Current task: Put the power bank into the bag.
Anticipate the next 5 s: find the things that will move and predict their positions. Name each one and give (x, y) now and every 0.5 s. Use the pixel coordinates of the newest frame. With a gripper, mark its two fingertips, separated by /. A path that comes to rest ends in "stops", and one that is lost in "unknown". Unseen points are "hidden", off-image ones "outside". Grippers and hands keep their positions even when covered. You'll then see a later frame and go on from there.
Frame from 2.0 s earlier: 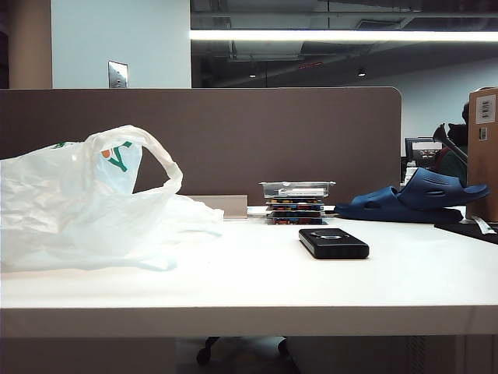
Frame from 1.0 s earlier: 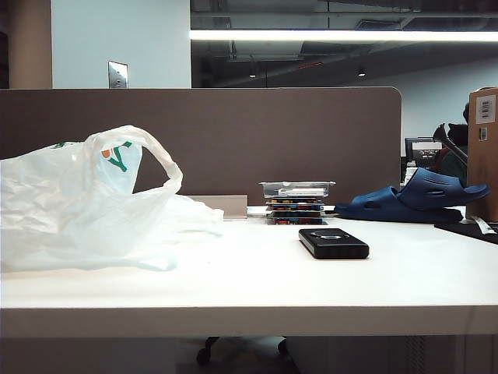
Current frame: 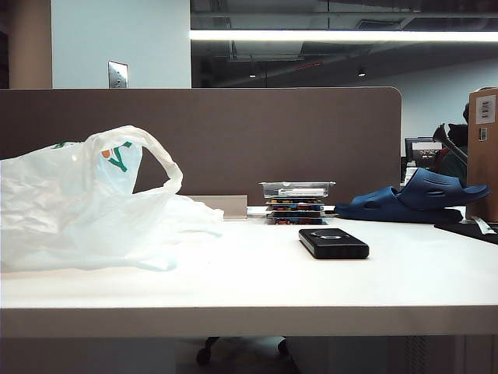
robot's right gripper: outside outside outside outside (344, 79)/(371, 90) (311, 130)/(364, 142) (301, 184)/(355, 189) (301, 219)/(356, 224) (305, 235)/(361, 239) (301, 243)/(357, 247) (299, 244)/(354, 249)

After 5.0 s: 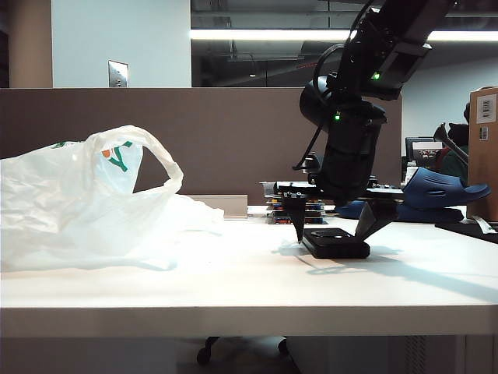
black power bank: (334, 243) (334, 243) (335, 243) (335, 243) (341, 232) (339, 200) (329, 187) (318, 173) (315, 167) (315, 167) (309, 165)
robot's left gripper: outside outside outside outside outside outside outside (107, 68)/(131, 68) (109, 123)/(139, 140) (122, 133)/(151, 151) (127, 157)/(136, 163)
robot's right gripper: (299, 245)/(355, 249) (301, 247)/(358, 252) (307, 247)/(353, 251) (307, 247)/(353, 251) (313, 235)/(358, 239) (311, 195)/(355, 200) (302, 187)/(346, 195) (293, 174)/(334, 185) (287, 162)/(328, 174) stops

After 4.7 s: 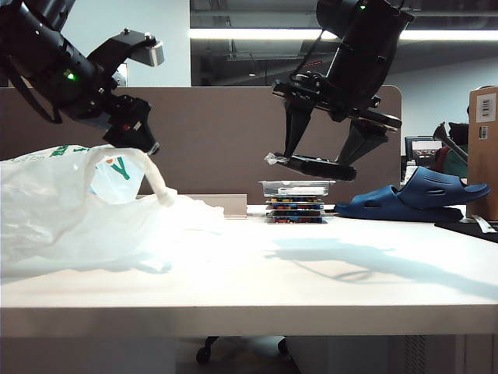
black power bank: (315, 167) (306, 165) (294, 161) (276, 153) (278, 156) hidden hidden hidden hidden (198, 249) (198, 255)
white plastic bag: (94, 211) (102, 210) (117, 208) (154, 200) (191, 186) (208, 180) (200, 181) (178, 186) (158, 185) (162, 193) (165, 194)
robot's left gripper: (126, 134)/(155, 153) (131, 159)/(132, 160) (170, 131)/(172, 131) (197, 108)/(198, 108) (205, 80)/(206, 79) (217, 57)/(218, 56) (217, 50)/(218, 50) (213, 75)/(213, 74) (211, 78)/(212, 77) (201, 89)/(203, 89) (203, 87)/(204, 87)
robot's right gripper: (287, 162)/(328, 174) (287, 162)/(327, 173) (265, 152)/(304, 172) (248, 138)/(283, 165) (251, 144)/(287, 173) (245, 155)/(280, 181) (223, 189)/(257, 215) (177, 181)/(211, 207) (161, 215)/(198, 238) (168, 223)/(206, 244) (163, 219)/(213, 245)

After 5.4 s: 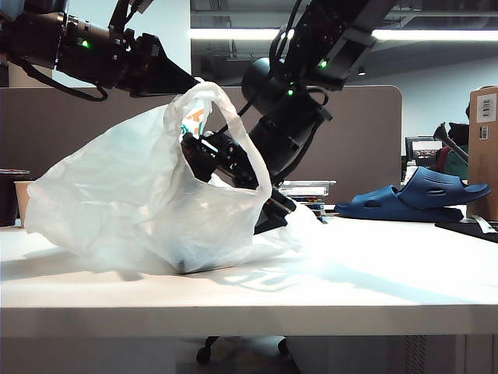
robot's left gripper: (201, 89)/(203, 88) (194, 94)/(196, 94) (186, 98)/(188, 98) (198, 78)/(213, 68) (119, 4)/(130, 5) outside outside outside stops
robot's right gripper: (172, 216)/(224, 244) (213, 170)/(261, 198) (258, 122)/(291, 143) (304, 139)/(306, 140) (367, 99)/(368, 99) outside outside outside outside outside outside

